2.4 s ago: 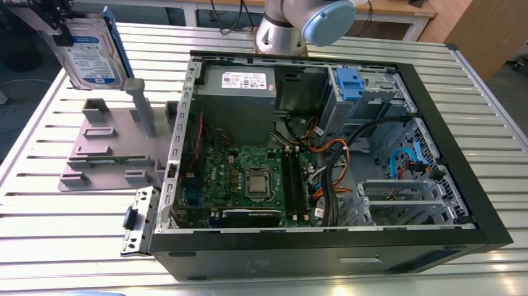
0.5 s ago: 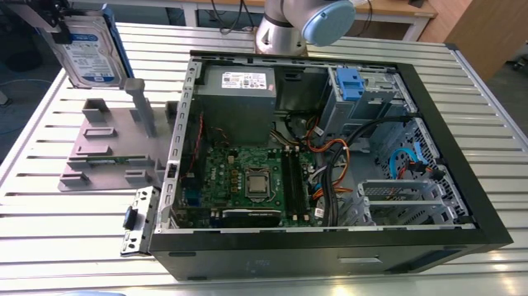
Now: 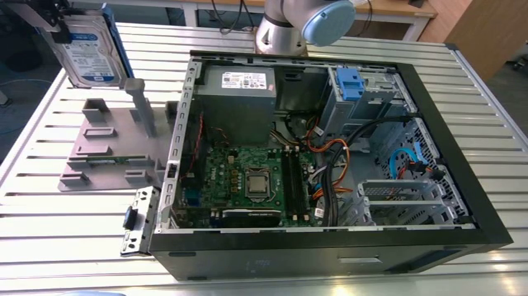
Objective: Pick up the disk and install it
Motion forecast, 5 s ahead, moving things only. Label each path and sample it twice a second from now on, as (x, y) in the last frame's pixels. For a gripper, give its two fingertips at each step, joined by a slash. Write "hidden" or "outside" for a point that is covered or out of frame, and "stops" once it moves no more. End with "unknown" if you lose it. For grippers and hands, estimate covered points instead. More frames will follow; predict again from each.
gripper: (72, 35)/(67, 45) (72, 34)/(67, 44) (72, 34)/(66, 44) (71, 33)/(66, 43) (71, 32)/(66, 42) (71, 32)/(65, 42) (70, 31)/(65, 41) (70, 30)/(64, 40) (70, 30)/(64, 40) (67, 26)/(62, 36) (67, 25)/(62, 35)

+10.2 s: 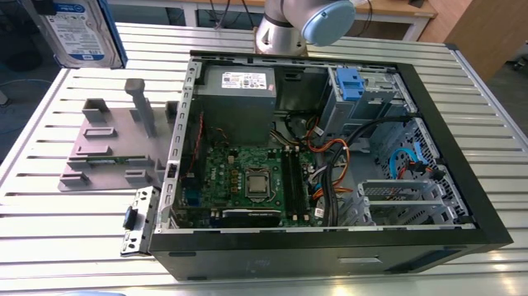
hard disk in blue caddy: (77, 25) (76, 25) (76, 24) (75, 24) (74, 22) (73, 20) (72, 17) (72, 15) (71, 14) (69, 10) (68, 9)
gripper: (58, 7)/(51, 17) (57, 6)/(51, 16) (56, 5)/(50, 15) (56, 4)/(50, 14) (56, 4)/(49, 13) (55, 3)/(49, 13) (55, 2)/(49, 12) outside/(45, 5) outside/(44, 4) outside outside

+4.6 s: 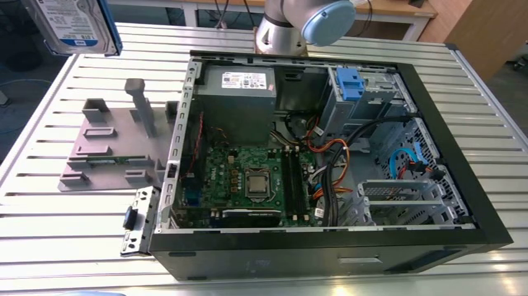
hard disk in blue caddy: (68, 9) (68, 9) (67, 8) (67, 7) (66, 5) (64, 2) (63, 1) stops

